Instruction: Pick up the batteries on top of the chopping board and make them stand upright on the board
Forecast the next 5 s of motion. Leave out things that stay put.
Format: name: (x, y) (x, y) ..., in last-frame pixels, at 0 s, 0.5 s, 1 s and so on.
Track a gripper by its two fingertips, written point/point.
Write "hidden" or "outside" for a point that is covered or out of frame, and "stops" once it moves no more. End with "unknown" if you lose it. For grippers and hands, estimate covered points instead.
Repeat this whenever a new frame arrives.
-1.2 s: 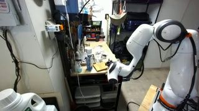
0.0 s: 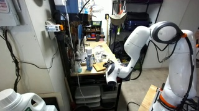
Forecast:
gripper: (108, 61)/(107, 61) (108, 62)/(107, 62) (110, 63)/(106, 63) (112, 63)/(105, 63) (111, 60)/(104, 60) (111, 58)/(103, 58) (116, 52)/(109, 52) (118, 48)/(110, 48) (118, 47)/(110, 47) (118, 50)/(110, 50) (121, 52)/(113, 53)

